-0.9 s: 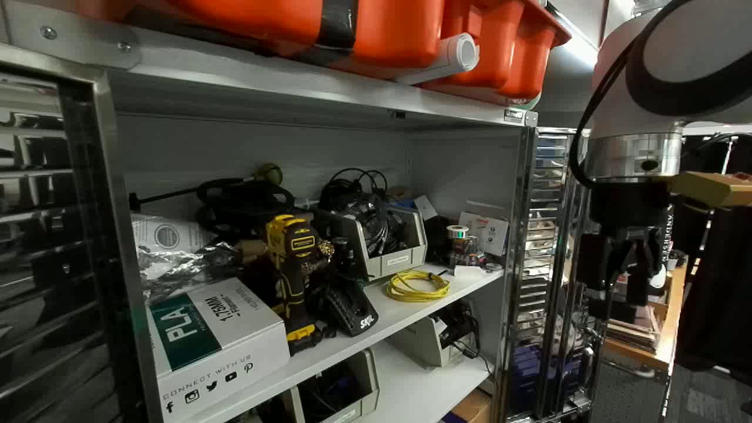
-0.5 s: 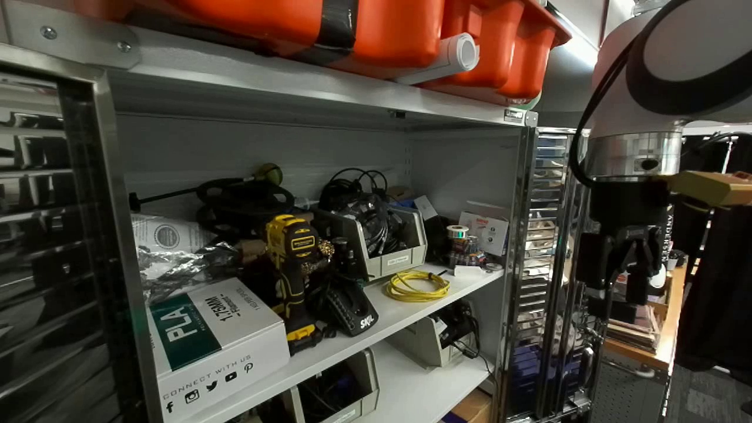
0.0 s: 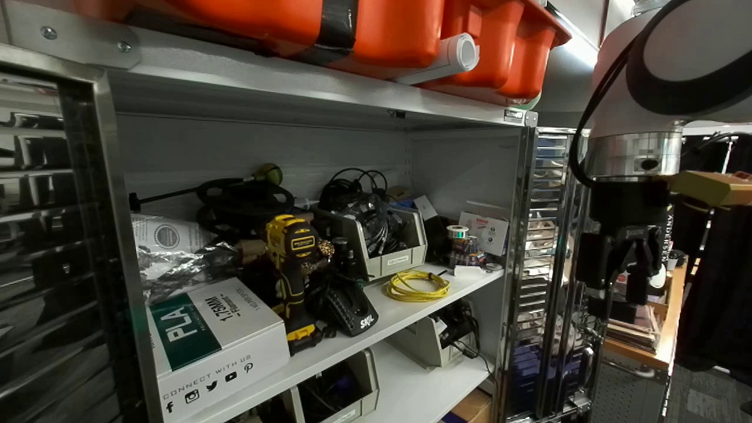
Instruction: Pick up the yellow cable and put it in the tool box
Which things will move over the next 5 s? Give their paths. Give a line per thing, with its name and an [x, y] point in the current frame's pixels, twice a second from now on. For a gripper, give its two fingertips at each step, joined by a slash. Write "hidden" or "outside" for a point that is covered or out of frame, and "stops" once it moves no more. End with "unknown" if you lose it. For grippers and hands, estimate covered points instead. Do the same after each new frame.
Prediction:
coiled yellow cable: [417, 286] [417, 286] [417, 286] [417, 286] [417, 286] [417, 286] [417, 286] [420, 286] [426, 293] [445, 305] [454, 280]
gripper: [635, 302]/[600, 316] [628, 308]/[594, 322] [594, 327]/[559, 340] [538, 311]/[503, 315] [503, 283]/[469, 282] [473, 279]/[440, 277] [458, 283]/[426, 282] [457, 289]/[436, 289] [452, 291]/[446, 291] [469, 302]/[463, 302] [485, 283]/[479, 283]

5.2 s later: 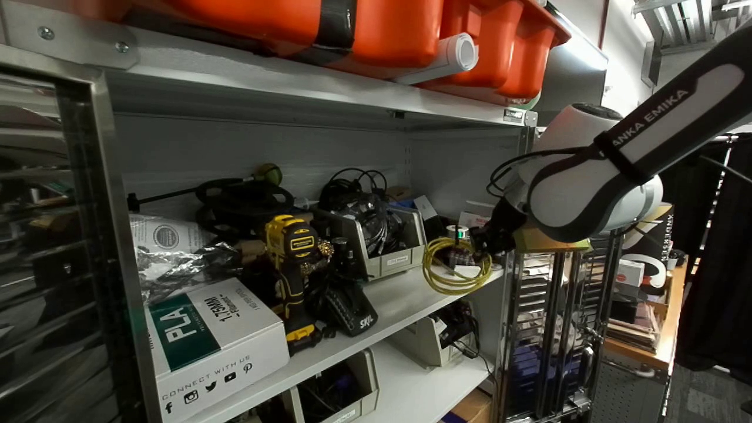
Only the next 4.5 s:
coiled yellow cable: [457, 266] [437, 229] [404, 217] [397, 207] [377, 211] [376, 217] [382, 224] stops
gripper: [481, 260]/[475, 261] [464, 225]/[458, 225] [428, 216]/[423, 216] [421, 205]/[416, 205] [397, 207]/[392, 207] [398, 212]/[392, 213] [411, 214]/[390, 218] [424, 218]/[394, 225] [447, 252]/[417, 261] [512, 312]/[480, 327]

